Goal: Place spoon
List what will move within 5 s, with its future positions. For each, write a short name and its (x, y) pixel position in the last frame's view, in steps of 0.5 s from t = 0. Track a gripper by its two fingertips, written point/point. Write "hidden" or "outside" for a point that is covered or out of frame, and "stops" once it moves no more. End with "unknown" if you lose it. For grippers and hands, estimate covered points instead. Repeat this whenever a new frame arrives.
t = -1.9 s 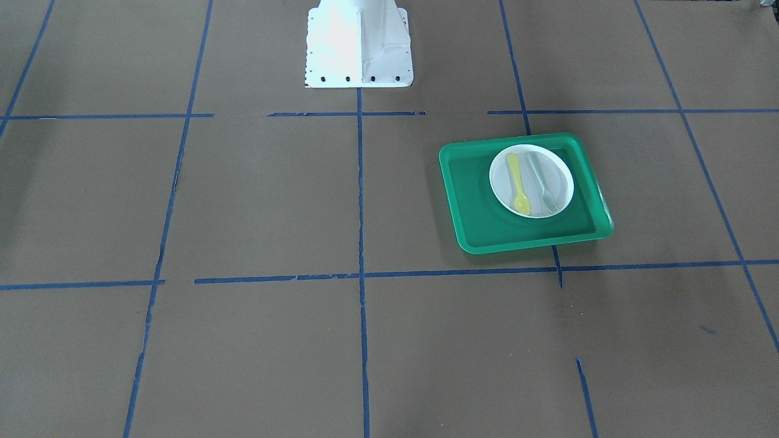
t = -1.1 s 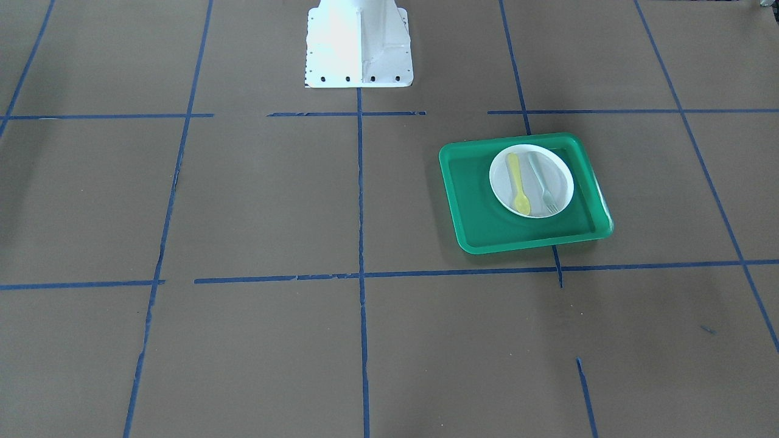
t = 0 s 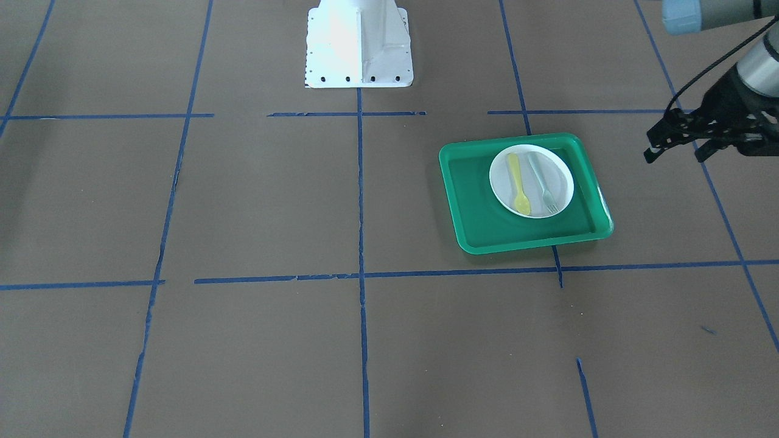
robot's left gripper: (694, 158)/(646, 159) (601, 158)/(557, 160) (561, 180)/(522, 183) (547, 183)/(509, 186) (539, 187)/(508, 189) (534, 188)/(504, 190) (530, 189)/(507, 190) (523, 190)/(513, 190) (520, 189)/(514, 189) (524, 181)/(517, 181) (520, 170)/(513, 171)

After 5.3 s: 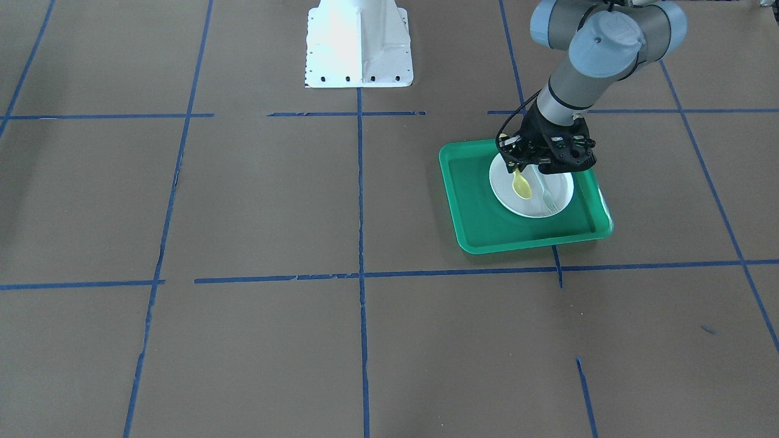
yellow plastic spoon: (515, 168) (479, 183) (473, 186) stops
robot's left gripper: (496, 177)/(489, 177) (475, 184)/(469, 185) (475, 191)/(469, 192) (477, 191)/(467, 192) (486, 186)/(455, 188) (520, 169)/(477, 171) (638, 184)/(582, 178) outside/(730, 183) outside outside outside

